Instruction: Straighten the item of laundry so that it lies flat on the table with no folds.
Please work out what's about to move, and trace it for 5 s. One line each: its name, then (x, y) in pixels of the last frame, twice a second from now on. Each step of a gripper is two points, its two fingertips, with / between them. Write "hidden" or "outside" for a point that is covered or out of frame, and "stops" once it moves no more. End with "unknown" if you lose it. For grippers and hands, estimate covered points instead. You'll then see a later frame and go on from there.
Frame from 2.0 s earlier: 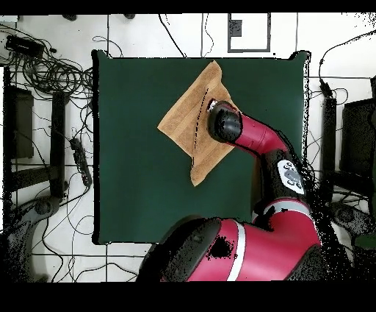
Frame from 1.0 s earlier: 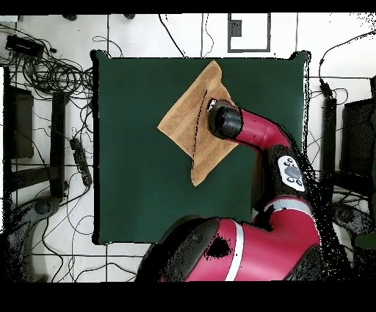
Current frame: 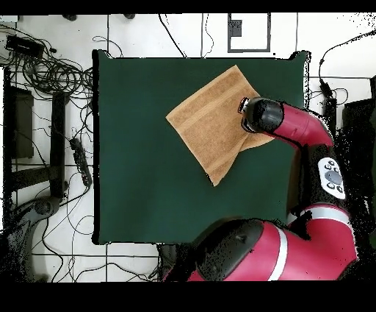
gripper: (255, 108)/(255, 108) (250, 106)/(261, 110) (247, 104)/(257, 108) (238, 105)/(249, 109) (215, 94)/(228, 97) (197, 89)/(211, 92) (189, 92)/(201, 94) (190, 95)/(201, 99) (186, 101)/(196, 104) (186, 102)/(186, 102) (184, 101)/(184, 101)

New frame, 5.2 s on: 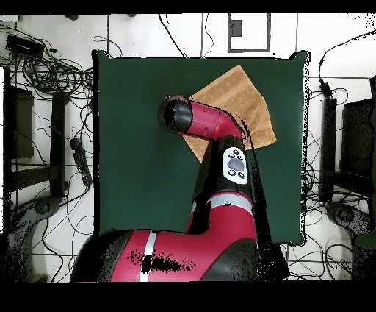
gripper: (183, 101)/(187, 102) (181, 100)/(191, 103) (181, 99)/(192, 102) (188, 97)/(198, 101) (189, 95)/(199, 99) (194, 97)/(195, 97) (194, 96)/(194, 96) (191, 92)/(191, 92) (188, 77)/(188, 77) (181, 69)/(192, 73) (175, 73)/(187, 76)

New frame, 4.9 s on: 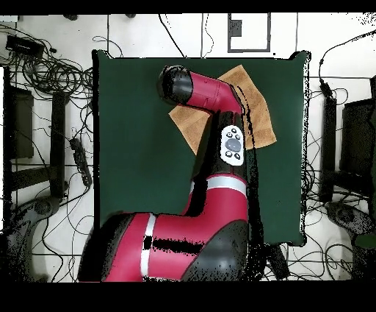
gripper: (177, 71)/(189, 75) (167, 78)/(180, 81) (177, 84)/(189, 88) (190, 94)/(201, 99) (184, 103)/(195, 107) (173, 99)/(184, 104) (171, 94)/(183, 99) (176, 97)/(186, 102) (174, 99)/(184, 104) (174, 99)/(184, 104) (177, 102)/(177, 102)

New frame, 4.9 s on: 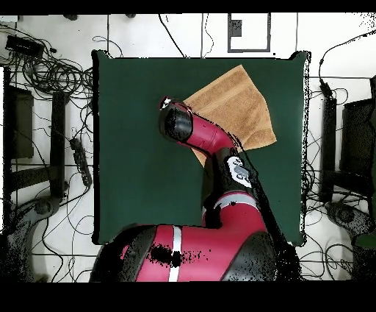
gripper: (178, 101)/(179, 102) (175, 102)/(175, 102) (173, 101)/(177, 103) (167, 100)/(177, 104) (167, 106)/(178, 110) (177, 115)/(188, 119) (187, 117)/(198, 121) (193, 119)/(203, 123) (193, 119)/(203, 122) (200, 118)/(200, 118) (200, 115)/(200, 115)

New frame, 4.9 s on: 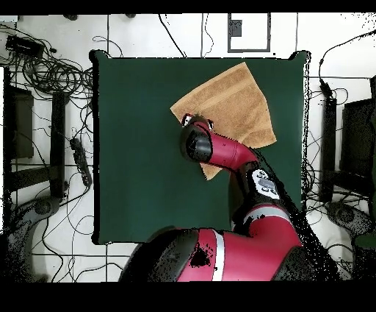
tan towel: (223, 117) (213, 118) (201, 118) (195, 117) stops
gripper: (200, 115)/(200, 115) (194, 116)/(194, 116) (168, 117)/(168, 117) (171, 109)/(172, 109) (175, 102)/(186, 106) (173, 101)/(184, 105) (175, 97)/(186, 101) (192, 104)/(202, 108) (205, 112)/(215, 116) stops

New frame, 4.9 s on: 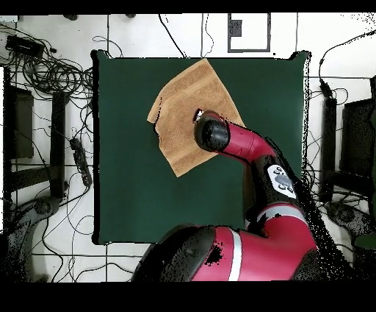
tan towel: (196, 117) (197, 117) (198, 118) (198, 118) (198, 118) (198, 118) (198, 118) (199, 118) (199, 117) (201, 120) (218, 127)
gripper: (205, 113)/(215, 116) (221, 121)/(231, 125) (244, 129)/(255, 133) (250, 134)/(261, 138) (235, 137)/(246, 140) (231, 140)/(242, 144) (226, 146)/(237, 149) (228, 144)/(235, 146) (231, 143)/(231, 143) (231, 145)/(231, 145) (259, 151)/(259, 151)

